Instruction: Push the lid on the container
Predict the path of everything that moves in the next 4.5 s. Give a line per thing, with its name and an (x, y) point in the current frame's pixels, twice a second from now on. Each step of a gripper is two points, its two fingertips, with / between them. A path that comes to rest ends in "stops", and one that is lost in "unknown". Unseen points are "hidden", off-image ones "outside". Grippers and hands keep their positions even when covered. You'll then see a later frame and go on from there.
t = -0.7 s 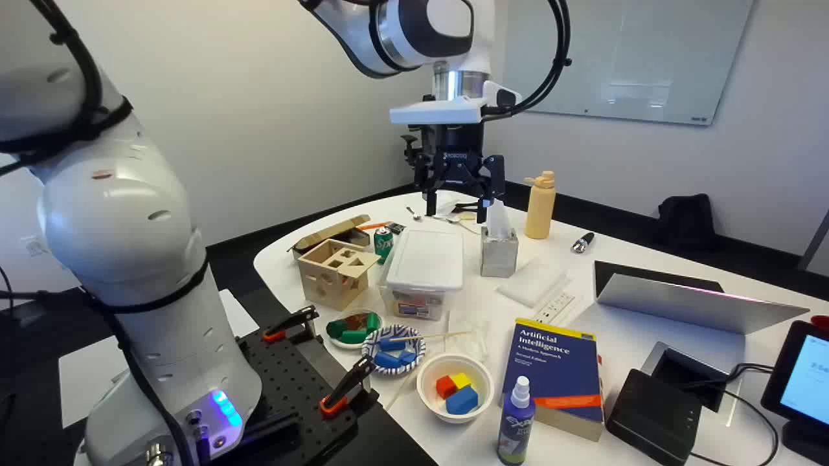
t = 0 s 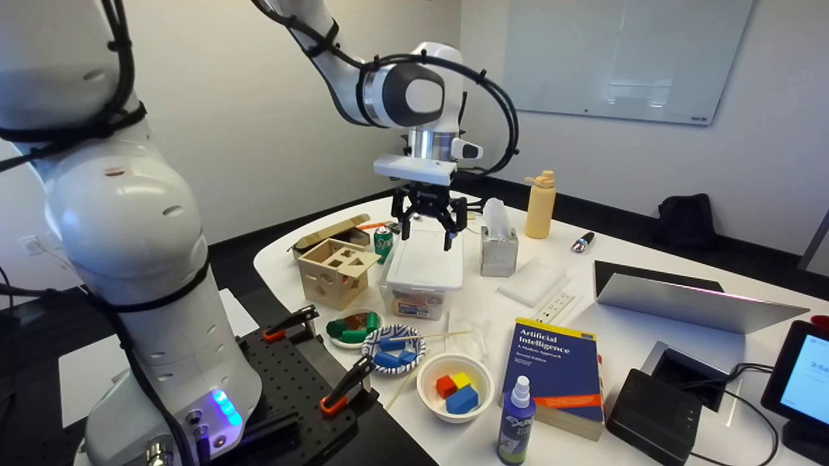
white plastic container lid: (427, 258) (427, 258) (427, 258) (428, 257) (430, 254) (431, 249) (432, 244) (433, 239) (435, 234) (438, 232)
gripper: (447, 248)/(408, 239) (431, 279)/(396, 271) (430, 292)/(397, 284) (439, 293)/(407, 287) (441, 292)/(409, 286) (438, 286)/(406, 281) (434, 282)/(404, 277) (435, 276)/(406, 272) (433, 267)/(403, 264) (432, 262)/(403, 259)

